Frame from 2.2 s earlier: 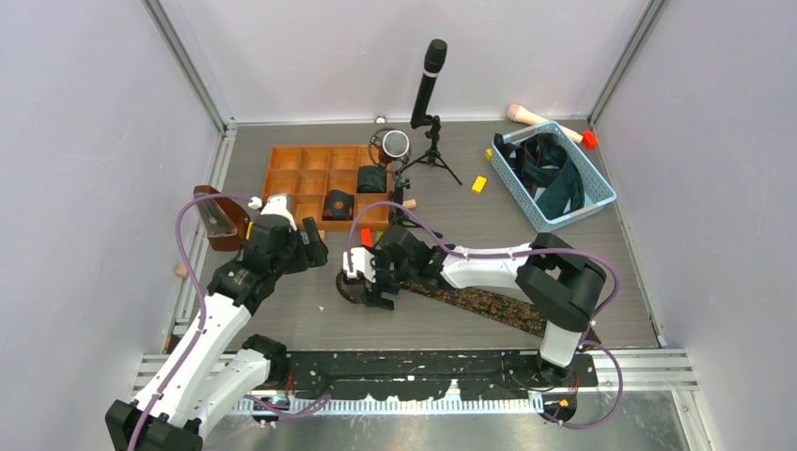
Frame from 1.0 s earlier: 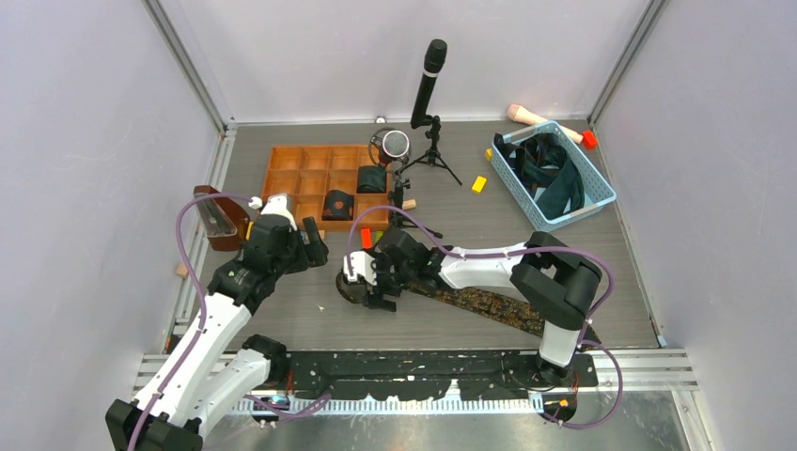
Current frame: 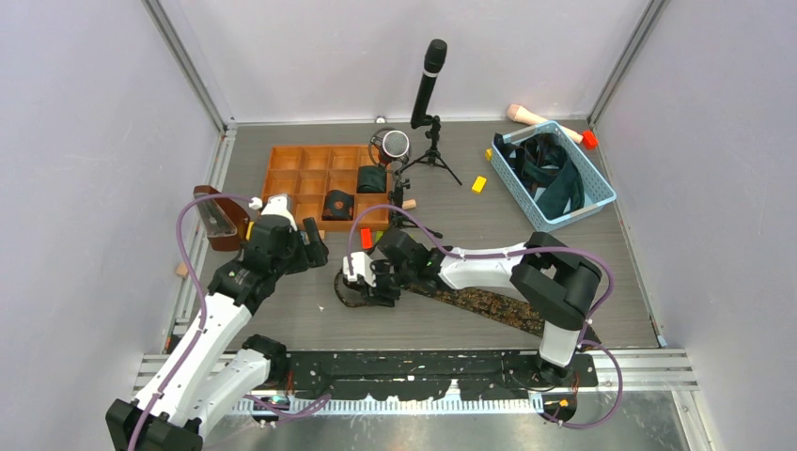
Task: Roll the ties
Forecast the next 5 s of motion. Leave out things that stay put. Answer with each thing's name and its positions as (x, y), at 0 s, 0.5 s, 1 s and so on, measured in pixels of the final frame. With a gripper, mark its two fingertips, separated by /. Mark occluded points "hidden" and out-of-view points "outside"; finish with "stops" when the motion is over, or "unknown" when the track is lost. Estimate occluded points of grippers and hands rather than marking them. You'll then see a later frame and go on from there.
robot's left gripper: (296, 255)/(326, 249) (296, 260)/(326, 252) (278, 248)/(310, 239) (272, 251)/(304, 243) (271, 253)/(303, 244) (271, 253)/(303, 244) (272, 253)/(304, 245) (283, 248)/(314, 240) (289, 247)/(319, 241) stops
robot's right gripper: (368, 305)/(367, 289) (361, 310)/(362, 301) (349, 301)/(349, 301) (328, 274)/(328, 273) (324, 255)/(328, 254) (313, 243)/(326, 240) (343, 250)/(356, 248) (461, 268)/(481, 276) (491, 283)/(512, 297) (489, 296)/(508, 308) (492, 304)/(502, 311)

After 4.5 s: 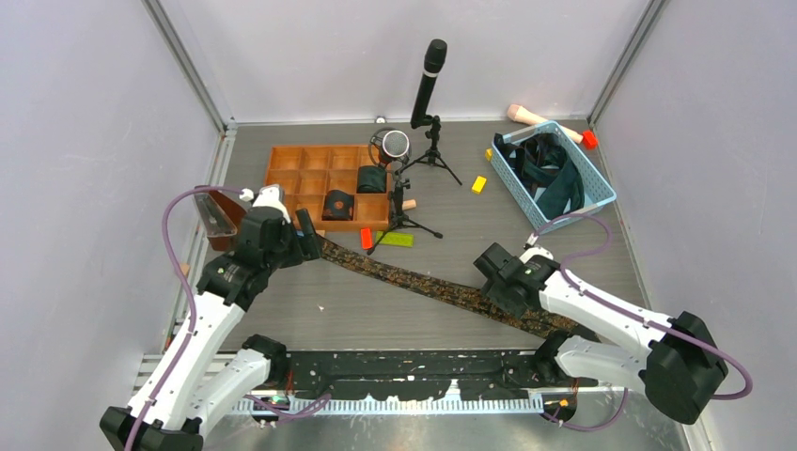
brown patterned tie: (464, 297) (466, 295) (468, 293) (476, 288) stops
robot's left gripper: (291, 248)/(321, 241) (293, 247)/(323, 240) (294, 247)/(323, 240) (296, 249)/(325, 241) (311, 257)/(340, 249) (313, 260)/(342, 254) (315, 256)/(344, 252) (321, 254)/(341, 252) (328, 251)/(335, 250) (330, 253)/(331, 252) (321, 253)/(323, 253)
robot's right gripper: (489, 296)/(508, 309) (493, 305)/(501, 311) (507, 303)/(508, 304) (532, 290)/(538, 296) (539, 289)/(547, 298) (503, 279)/(513, 287) (472, 279)/(481, 283) (462, 267)/(471, 271) (460, 268)/(469, 272) (446, 269)/(451, 271) (404, 279)/(405, 279)

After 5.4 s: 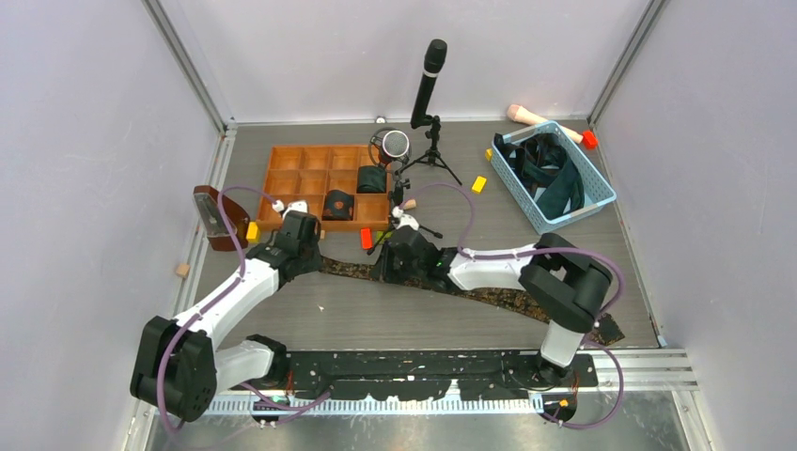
robot's left gripper: (312, 262)/(318, 261) (298, 259)/(318, 254) (288, 259)/(289, 258) (296, 262)/(296, 261) (304, 258)/(305, 257) (309, 257)/(310, 256) (313, 254)/(314, 253) stops
robot's right gripper: (371, 275)/(372, 275) (350, 264)/(350, 264) (333, 265)/(333, 265) (326, 266)/(326, 266) (327, 269)/(327, 269) (326, 269)/(326, 269) (324, 268)/(324, 268) (325, 269)/(325, 269) (333, 270)/(334, 270) (327, 264)/(327, 264) (323, 256)/(323, 256)

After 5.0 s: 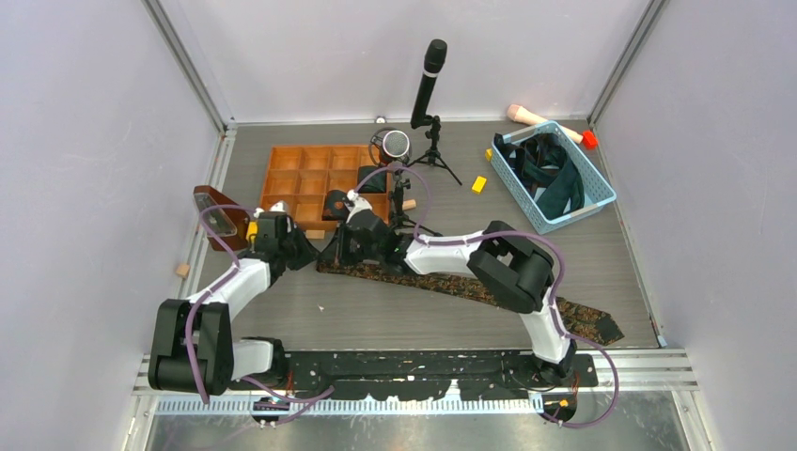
brown patterned tie: (479, 290) (479, 290) (479, 290) (479, 290) (479, 290) (479, 290) (480, 290) (481, 291) (487, 293) (494, 295) (497, 295)
robot's left gripper: (319, 254)/(320, 254) (320, 254)/(320, 254) (320, 254)/(321, 254) (315, 256)/(323, 251) (315, 262)/(322, 258) (320, 262)/(324, 259) (323, 257)/(325, 256) (331, 258)/(333, 257) (341, 261)/(342, 260) (346, 262)/(348, 262) (349, 266)/(354, 264)
robot's right gripper: (322, 256)/(323, 256) (325, 258)/(325, 258) (333, 263)/(333, 263) (333, 263)/(333, 263) (334, 262)/(334, 262) (335, 262)/(335, 262) (334, 263)/(334, 263) (337, 264)/(338, 264) (346, 266)/(349, 266) (355, 261)/(358, 262) (365, 261)/(367, 262)

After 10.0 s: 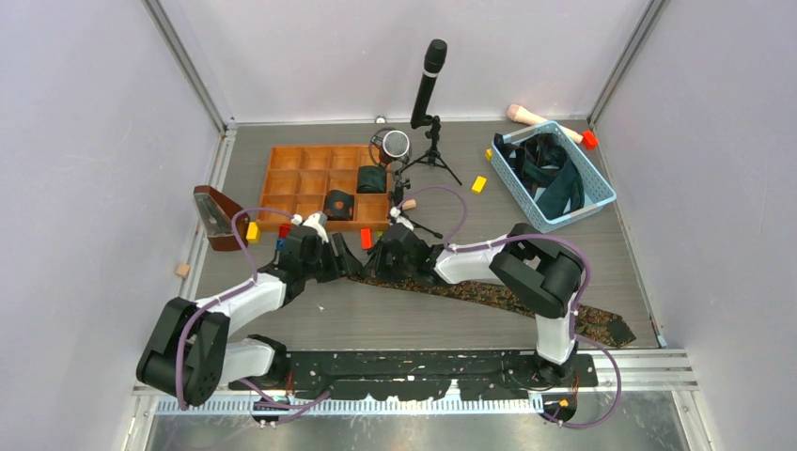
brown patterned tie: (497, 295) (497, 295) (497, 296) (501, 298) (513, 300) (518, 303) (518, 303) (518, 303) (517, 302) (510, 300) (504, 299)
robot's left gripper: (342, 269)/(360, 264) (351, 272)/(357, 270) (352, 273)/(356, 273) (357, 270)/(361, 270) (367, 267)/(372, 268) (375, 271)/(378, 273) (378, 273)/(385, 277) (384, 274)/(394, 280) stops
robot's right gripper: (362, 274)/(363, 274) (362, 274)/(363, 274) (367, 272)/(368, 272) (403, 255)/(408, 256) (442, 249)/(451, 251) (462, 254)/(473, 257) (464, 257)/(475, 260) (462, 259)/(474, 262) (460, 260)/(473, 264) stops

